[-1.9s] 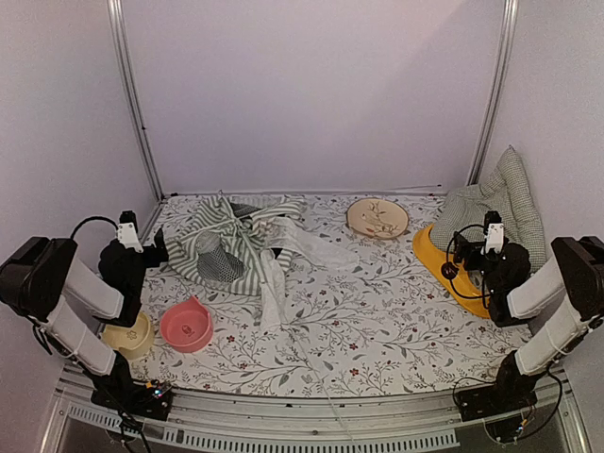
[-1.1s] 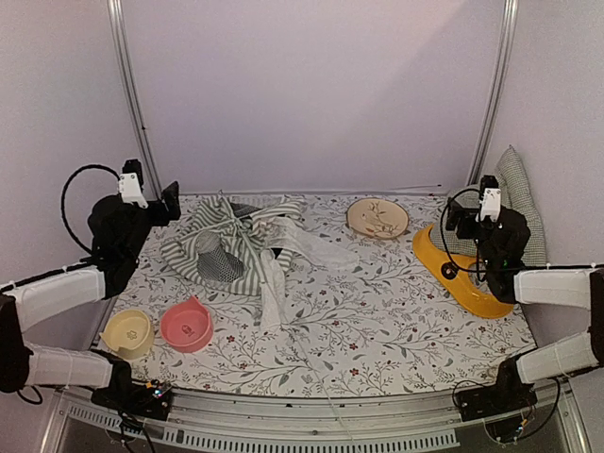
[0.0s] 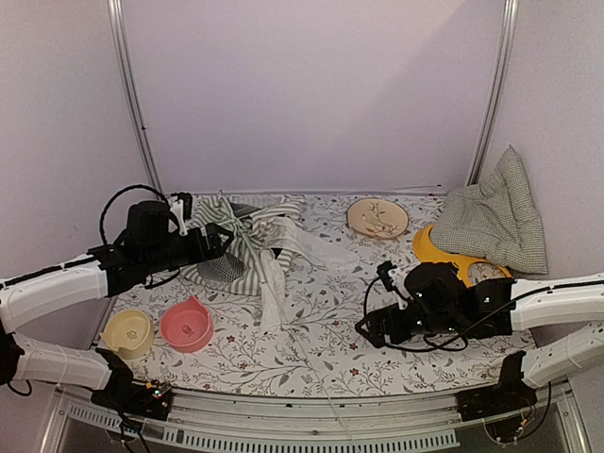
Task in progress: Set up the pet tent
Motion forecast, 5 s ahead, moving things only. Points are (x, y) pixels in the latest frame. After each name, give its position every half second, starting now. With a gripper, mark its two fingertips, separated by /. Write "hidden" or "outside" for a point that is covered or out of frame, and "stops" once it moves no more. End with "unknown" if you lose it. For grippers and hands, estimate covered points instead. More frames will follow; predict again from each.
green and white striped pet tent: (245, 250) (245, 250) (245, 250) (247, 241) (241, 227) (234, 214) (231, 208) (231, 208) (230, 207) (227, 206) (224, 205)
robot's left gripper: (205, 245)/(233, 236) (217, 250)/(246, 241) (215, 247)/(244, 237) (222, 262)/(243, 250) (265, 296)/(283, 288) (287, 274)/(287, 274) (283, 275)/(284, 275) (284, 274)/(285, 274) (283, 271)/(283, 271) (281, 269)/(281, 269) (263, 255)/(273, 244)
robot's right gripper: (356, 328)/(387, 315) (344, 422)/(371, 401) (336, 425)/(347, 416) (334, 394)/(335, 394) (317, 349)/(317, 349) (305, 344)/(318, 333) (316, 388)/(332, 371) (317, 401)/(328, 392) (318, 400)/(327, 393) (318, 392)/(320, 391) (326, 369)/(326, 368)

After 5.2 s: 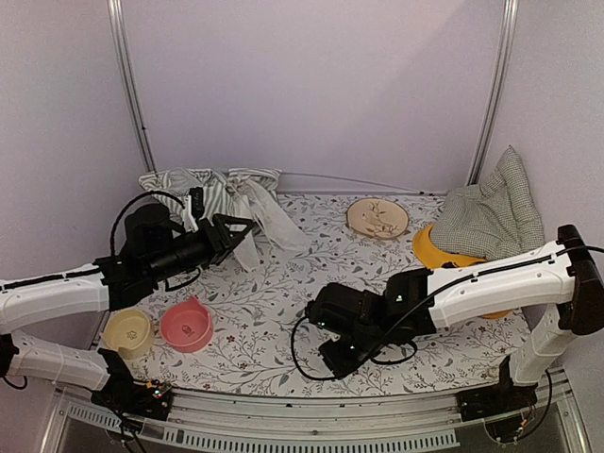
green and white striped pet tent: (223, 205) (221, 202) (220, 202) (220, 202) (219, 203) (218, 203) (218, 203) (218, 203) (210, 198) (202, 192) (212, 181)
robot's left gripper: (242, 234)/(251, 223) (186, 235)/(203, 225) (187, 234)/(209, 230) (195, 227)/(216, 231) (194, 208)/(212, 212) (203, 212)/(217, 215) (205, 215)/(216, 218) (209, 217)/(210, 217) (220, 218)/(221, 219) (224, 235)/(224, 235) (231, 255)/(231, 255)
robot's right gripper: (329, 363)/(330, 363) (324, 353)/(324, 352) (324, 351)/(325, 351) (326, 350)/(326, 349) (327, 347)/(328, 346) (329, 347)/(330, 347) (330, 345)/(331, 345) (331, 343)/(332, 342) (286, 308)/(286, 308) (244, 264)/(244, 264) (229, 207)/(230, 207)

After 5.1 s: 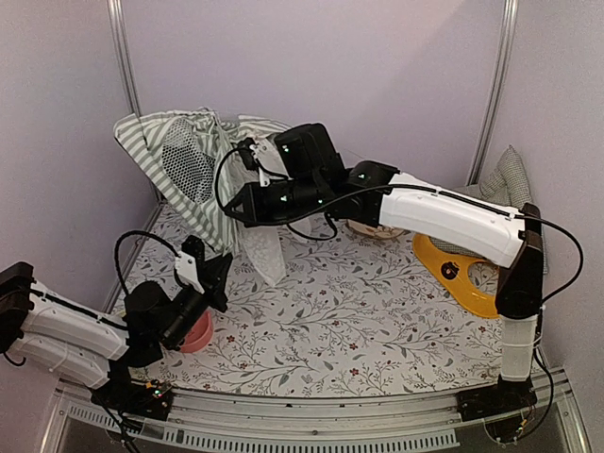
green and white striped pet tent: (213, 179) (214, 179) (215, 179) (215, 180) (214, 183) (214, 197) (219, 219) (224, 232) (224, 232) (245, 230) (242, 212)
robot's left gripper: (231, 256)/(231, 256) (238, 260)/(239, 260) (235, 258)/(236, 258) (233, 257)/(233, 257) (233, 259)/(233, 259) (237, 266)/(238, 266) (232, 256)/(240, 258) (216, 248)/(224, 248) (242, 289)/(249, 292) (259, 310)/(267, 315) (258, 307)/(265, 311)
robot's right gripper: (228, 209)/(229, 209) (224, 207)/(225, 207) (224, 203)/(224, 203) (224, 207)/(225, 207) (224, 216)/(224, 216) (230, 227)/(230, 227) (261, 279)/(262, 279) (261, 280)/(262, 279) (257, 281)/(257, 281) (279, 280)/(280, 280) (265, 250)/(266, 250)

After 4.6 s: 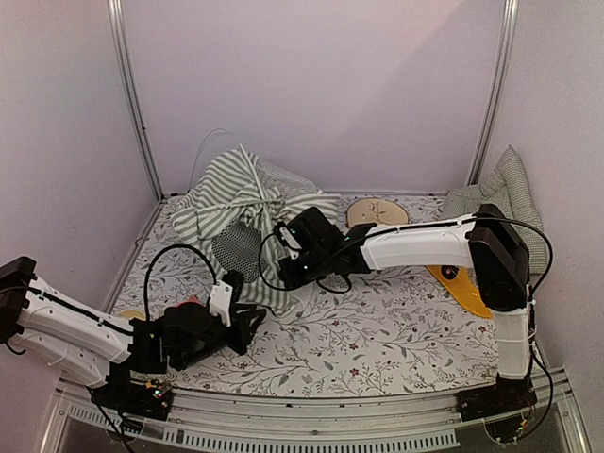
green and white striped pet tent: (253, 229) (238, 206) (235, 204) (232, 203) (232, 203) (232, 205) (229, 208) stops
robot's left gripper: (257, 308)/(266, 312) (260, 306)/(264, 309) (263, 285)/(269, 288) (261, 281)/(263, 283) (266, 280)/(266, 280) (262, 271)/(262, 271) (251, 263)/(254, 264) (253, 285)/(257, 288) (256, 282)/(256, 283) (254, 278)/(254, 278) (253, 287)/(253, 287)
robot's right gripper: (282, 276)/(282, 276) (264, 247)/(264, 247) (260, 245)/(260, 245) (256, 245)/(256, 245) (256, 245)/(257, 245) (255, 248)/(255, 247) (250, 251)/(251, 250) (248, 246)/(248, 246) stops

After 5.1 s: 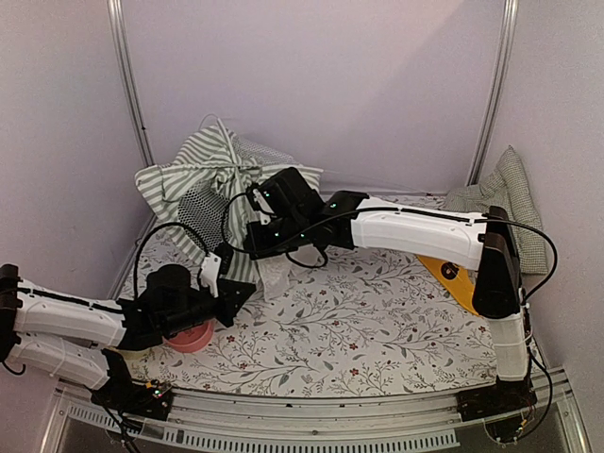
green and white striped pet tent: (226, 205) (227, 205) (229, 205) (230, 206) (230, 206) (231, 205) (233, 207) (246, 224) (272, 260) (285, 279) (300, 295)
robot's left gripper: (254, 287)/(254, 287) (255, 285)/(255, 285) (255, 288)/(255, 288) (253, 289)/(253, 289) (254, 291)/(254, 291) (252, 286)/(252, 286) (251, 277)/(251, 277) (251, 275)/(251, 275) (286, 281)/(292, 282) (242, 223)/(254, 222) (240, 250)/(253, 253)
robot's right gripper: (247, 245)/(248, 245) (247, 243)/(248, 243) (247, 242)/(248, 242) (248, 244)/(249, 244) (248, 245)/(249, 244) (248, 242)/(249, 242) (247, 244)/(248, 244) (258, 266)/(259, 266) (312, 317)/(312, 316) (323, 322)/(326, 321) (323, 323)/(342, 314)

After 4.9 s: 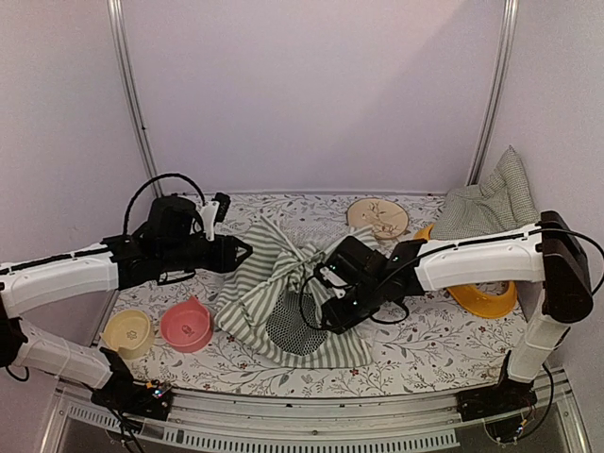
green and white striped pet tent: (298, 293) (312, 308) (317, 312) (317, 312) (317, 312) (317, 312) (317, 312) (317, 312) (300, 292) (267, 226) (238, 197)
robot's left gripper: (238, 248)/(251, 250) (257, 260)/(270, 263) (280, 273)/(290, 276) (310, 295)/(319, 297) (299, 288)/(309, 289) (295, 277)/(315, 278) (299, 277)/(323, 280) (319, 315)/(348, 307) (323, 283)/(325, 282) (303, 224)/(305, 224) (262, 189)/(264, 190)
robot's right gripper: (324, 325)/(340, 316) (345, 335)/(371, 322) (375, 346)/(393, 336) (387, 364)/(397, 358) (366, 340)/(366, 340) (357, 313)/(366, 309) (372, 296)/(383, 292) (384, 256)/(397, 254) (385, 247)/(397, 246) (376, 177)/(390, 176) (372, 126)/(388, 123)

